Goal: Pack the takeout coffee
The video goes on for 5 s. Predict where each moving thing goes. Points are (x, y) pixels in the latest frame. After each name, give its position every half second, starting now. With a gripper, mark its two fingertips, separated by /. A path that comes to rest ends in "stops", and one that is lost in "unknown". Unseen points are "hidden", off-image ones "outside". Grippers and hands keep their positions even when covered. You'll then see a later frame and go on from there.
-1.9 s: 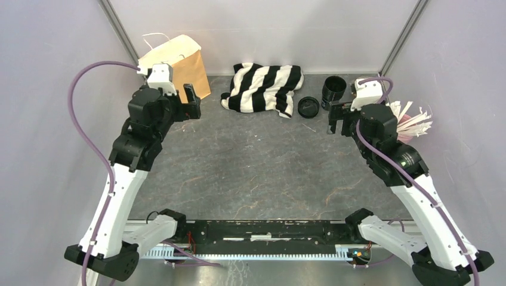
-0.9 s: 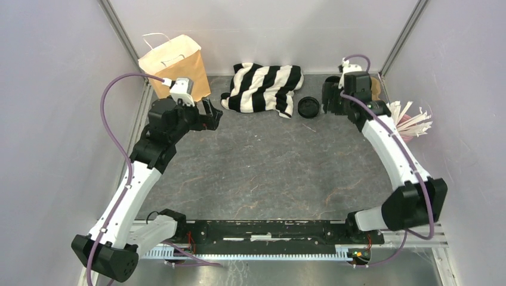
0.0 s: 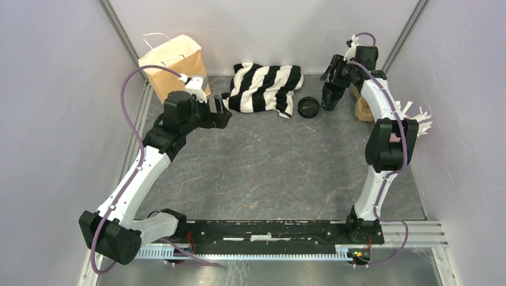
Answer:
black coffee cup: (334, 92) (334, 92) (334, 92) (334, 92) (333, 91) (334, 90) (336, 89) (338, 87) (337, 84) (337, 80) (331, 87)
robot's right gripper: (321, 78)/(332, 81) (321, 80)/(327, 83) (325, 79)/(327, 80) (324, 80)/(327, 82) (325, 81)/(326, 81) (326, 81)/(326, 81) (330, 80)/(330, 80) (334, 74)/(334, 74) (333, 73)/(333, 73) (335, 69)/(335, 69) (341, 61)/(341, 61)

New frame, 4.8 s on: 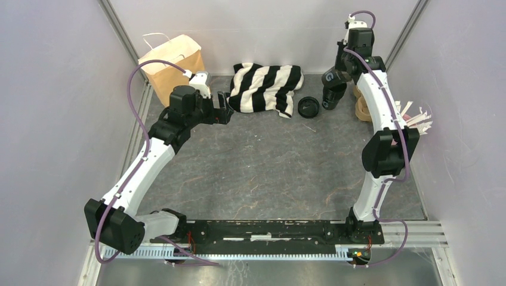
black coffee cup: (336, 77) (322, 107) (308, 137) (312, 169) (332, 200) (329, 198) (326, 197) (323, 194) (316, 186) (304, 170) (272, 159)
robot's left gripper: (211, 108)/(232, 110) (212, 109)/(234, 111) (213, 109)/(234, 111) (214, 109)/(235, 112) (221, 113)/(241, 117) (221, 116)/(241, 120) stops
robot's right gripper: (340, 63)/(340, 63) (340, 62)/(340, 62) (317, 69)/(334, 68) (292, 150)/(312, 143) (314, 196)/(335, 188) (314, 189)/(337, 184) (321, 198)/(343, 190) (320, 193)/(336, 183) (321, 174)/(321, 174) (305, 166)/(305, 166) (275, 148)/(275, 148)

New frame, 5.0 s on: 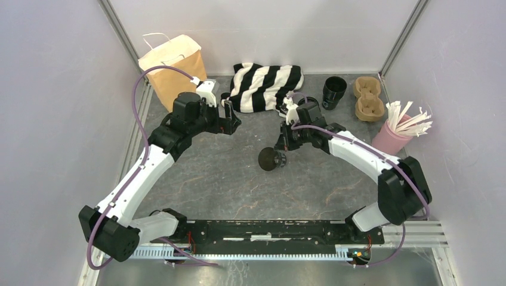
robot's right gripper: (275, 148)/(275, 148) (272, 142)/(272, 142) (281, 151)/(281, 151) (281, 150)/(281, 150) (281, 148)/(283, 148) (304, 114)/(317, 110) (315, 107)/(323, 108) (316, 107)/(321, 107) (317, 105)/(320, 105) stops

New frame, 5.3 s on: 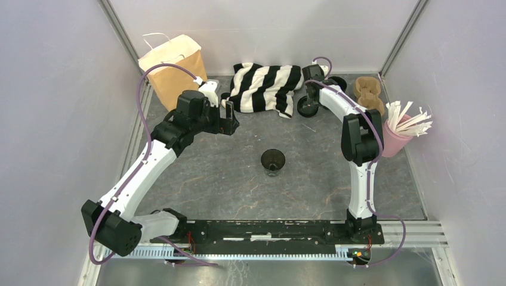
black cup lid: (308, 105) (309, 101) (298, 101) (280, 110) (281, 113) (281, 116) (279, 114) (273, 108) (260, 80) (257, 88) (257, 94)
robot's left gripper: (217, 120)/(238, 123) (217, 120)/(238, 123) (235, 109)/(254, 106) (262, 119)/(272, 115) (266, 121)/(273, 117) (269, 119)/(273, 116) (271, 120)/(272, 120) (267, 116)/(267, 116) (258, 80)/(258, 80) (258, 86)/(258, 86) (259, 90)/(259, 90)
robot's right gripper: (319, 104)/(319, 104) (321, 98)/(321, 98) (311, 96)/(311, 96) (292, 109)/(292, 109) (295, 112)/(295, 112) (294, 112)/(294, 112) (294, 112)/(294, 112) (291, 107)/(304, 102) (287, 90)/(295, 87) (269, 100)/(265, 95) (265, 100)/(264, 99)

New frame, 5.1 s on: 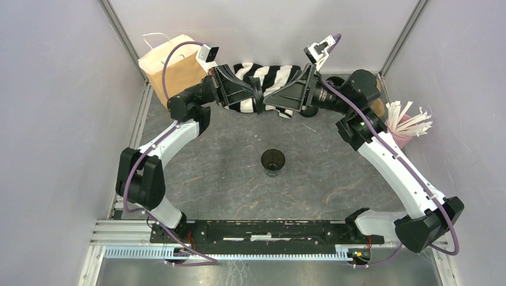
black cup lid: (257, 95) (257, 97) (257, 97) (258, 97) (264, 96) (286, 110) (288, 138) (275, 153) (272, 158) stops
robot's left gripper: (259, 91)/(259, 91) (259, 93)/(259, 93) (259, 93)/(259, 93) (259, 93)/(259, 93) (258, 97)/(252, 102) (226, 96)/(234, 102) (200, 128)/(217, 126) (204, 137)/(222, 132) (208, 149)/(224, 143) stops
robot's right gripper: (264, 99)/(263, 99) (262, 96)/(260, 98) (261, 95)/(259, 97) (261, 95)/(260, 97) (262, 94)/(261, 96) (286, 109)/(294, 110) (282, 143)/(298, 136) (274, 160)/(291, 147) (268, 161)/(284, 147) stops

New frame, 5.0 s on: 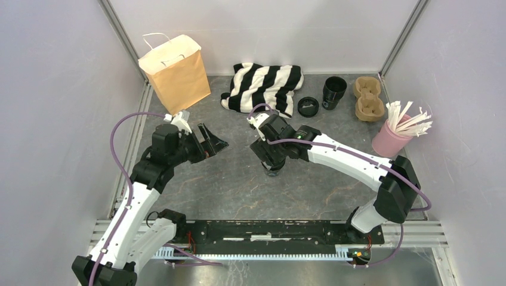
robot's left gripper: (211, 150)/(227, 144) (212, 152)/(228, 145) (218, 151)/(232, 144) (219, 154)/(234, 146) stops
robot's right gripper: (265, 162)/(281, 148) (267, 164)/(282, 150) (266, 146)/(285, 135) (263, 150)/(281, 141) (264, 155)/(281, 146) (264, 156)/(281, 148) (265, 157)/(280, 149) (264, 158)/(279, 149) (267, 163)/(282, 151) stops

